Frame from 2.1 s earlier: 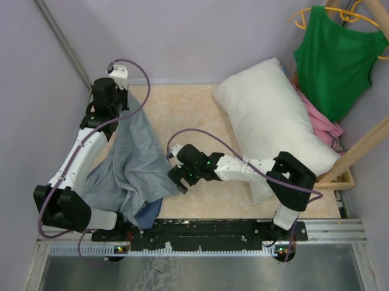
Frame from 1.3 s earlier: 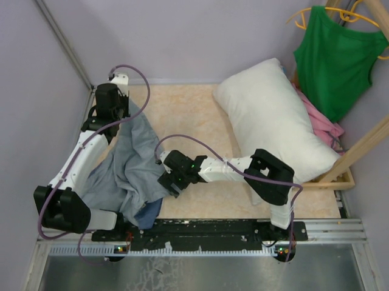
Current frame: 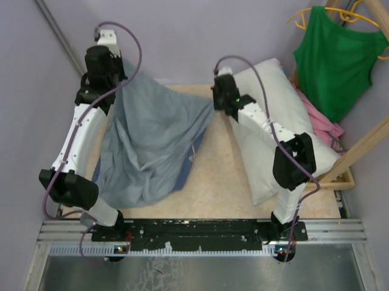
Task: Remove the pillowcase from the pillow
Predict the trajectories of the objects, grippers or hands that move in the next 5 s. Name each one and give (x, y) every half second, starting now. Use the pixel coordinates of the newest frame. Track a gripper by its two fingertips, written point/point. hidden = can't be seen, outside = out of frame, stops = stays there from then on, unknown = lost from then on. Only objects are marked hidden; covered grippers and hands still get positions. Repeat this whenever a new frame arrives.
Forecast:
blue and grey pillowcase: (149, 139) (133, 107) (121, 138) (120, 196) (133, 186) (137, 188) (137, 189) (137, 190) (137, 190) (138, 187) (152, 149)
robot's left gripper: (118, 65)/(118, 65) (45, 23)/(45, 23) outside (22, 65)/(22, 65) (111, 74)/(111, 74) (116, 88)/(116, 88) (111, 94)/(111, 94) (115, 101)/(115, 101) (116, 101)/(116, 101) (111, 97)/(111, 97) (105, 62)/(105, 62)
robot's right gripper: (219, 103)/(219, 103) (242, 13)/(242, 13) (366, 64)/(367, 64) (298, 23)/(300, 22) (167, 149)/(179, 137) (157, 157)/(169, 156) (176, 180)/(190, 174) (168, 204)/(176, 187) (163, 201)/(170, 186) (169, 175)/(169, 175) (200, 94)/(200, 94)

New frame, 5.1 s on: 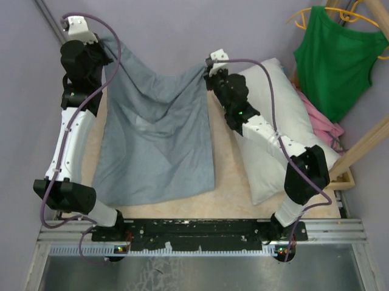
blue and grey pillowcase: (157, 135) (157, 66) (203, 147) (186, 163) (173, 178) (177, 168) (179, 164) (179, 164) (182, 167) (184, 173) (184, 174)
robot's left gripper: (101, 42)/(101, 42) (33, 25)/(33, 25) outside (34, 33)/(34, 33) (126, 96)/(126, 96) (89, 79)/(108, 73) (122, 106)/(139, 99) (142, 159)/(158, 151) (151, 176)/(164, 166) (148, 172)/(165, 163) (145, 147)/(150, 144)
robot's right gripper: (206, 65)/(206, 65) (243, 17)/(243, 17) (387, 82)/(388, 81) (287, 26)/(287, 26) (211, 79)/(211, 79) (209, 60)/(226, 53) (194, 94)/(211, 88) (206, 138)/(222, 137) (211, 159)/(228, 160) (212, 162)/(231, 161) (210, 127)/(216, 127)

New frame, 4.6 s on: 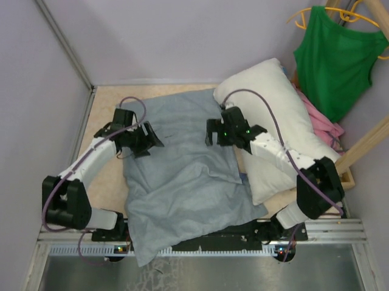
robot's left gripper: (150, 154)/(163, 146) (145, 149)/(147, 148) (158, 164)/(158, 164) (132, 172)/(132, 172) (110, 135)/(123, 126) (105, 127)/(118, 122) (104, 128)/(120, 124) (108, 126)/(126, 122) (106, 120)/(124, 115) (104, 120)/(123, 116) (114, 120)/(129, 117)
robot's right gripper: (207, 141)/(227, 140) (213, 133)/(217, 132) (217, 153)/(217, 153) (210, 170)/(219, 167) (212, 104)/(224, 105) (210, 116)/(222, 117) (221, 113)/(235, 114) (220, 115)/(232, 114) (212, 114)/(224, 114) (217, 114)/(221, 113) (217, 113)/(217, 113)

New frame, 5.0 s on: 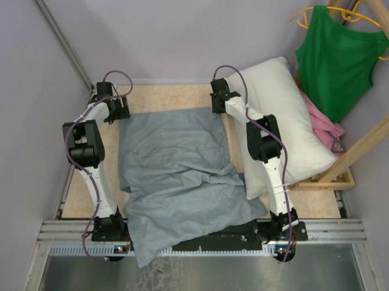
blue and grey pillowcase: (182, 179) (182, 179) (180, 172) (175, 139) (172, 117) (173, 113) (176, 133) (175, 148) (175, 152) (176, 156) (178, 160)
robot's left gripper: (114, 120)/(129, 117) (124, 118)/(124, 118) (120, 106)/(120, 106) (102, 43)/(102, 43) (95, 26)/(95, 26) (100, 27)/(100, 27) (106, 73)/(106, 73) (114, 140)/(114, 140) (113, 148)/(113, 148) (105, 164)/(105, 164) (112, 180)/(117, 175)
robot's right gripper: (217, 113)/(217, 113) (216, 115)/(216, 115) (215, 100)/(215, 100) (214, 53)/(214, 53) (220, 33)/(220, 33) (227, 26)/(227, 26) (236, 77)/(236, 77) (234, 137)/(234, 137) (233, 157)/(233, 157) (227, 174)/(227, 174) (230, 189)/(233, 189)

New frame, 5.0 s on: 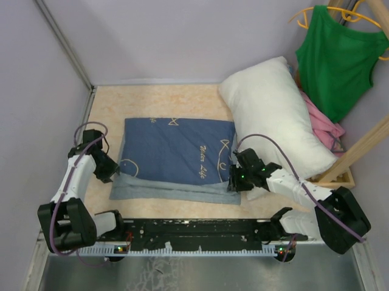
blue and grey pillowcase: (178, 160) (178, 160) (178, 160) (178, 160) (178, 154) (175, 145) (172, 139) (172, 141) (172, 144) stops
robot's left gripper: (112, 180)/(118, 174) (110, 149)/(126, 137) (136, 170)/(152, 161) (142, 127)/(142, 127) (133, 124)/(133, 124) (128, 113)/(128, 113) (143, 136)/(155, 131) (149, 171)/(162, 167) (151, 182)/(163, 177) (151, 191)/(163, 186) (151, 162)/(164, 157)
robot's right gripper: (228, 189)/(235, 189) (212, 154)/(231, 151) (208, 174)/(220, 169) (215, 130)/(215, 130) (218, 122)/(218, 122) (209, 108)/(209, 108) (202, 130)/(212, 128) (198, 171)/(209, 165) (204, 177)/(218, 170) (201, 160)/(215, 155) (212, 174)/(227, 169)

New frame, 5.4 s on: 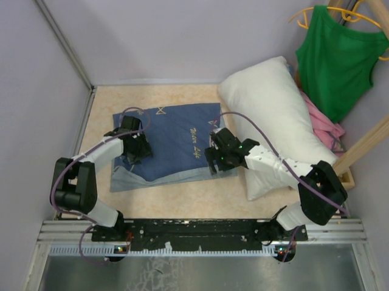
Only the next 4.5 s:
robot's left gripper: (141, 162)/(153, 156) (130, 176)/(142, 169) (123, 189)/(134, 180) (131, 145)/(138, 141) (133, 153)/(137, 150) (134, 155)/(138, 152) (134, 156)/(139, 154) stops
robot's right gripper: (212, 170)/(229, 165) (208, 156)/(225, 152) (218, 171)/(234, 166) (223, 136)/(230, 136) (218, 128)/(224, 129) (218, 130)/(220, 130) (218, 130)/(220, 130) (220, 130)/(220, 130) (223, 129)/(225, 128) (217, 129)/(217, 129)

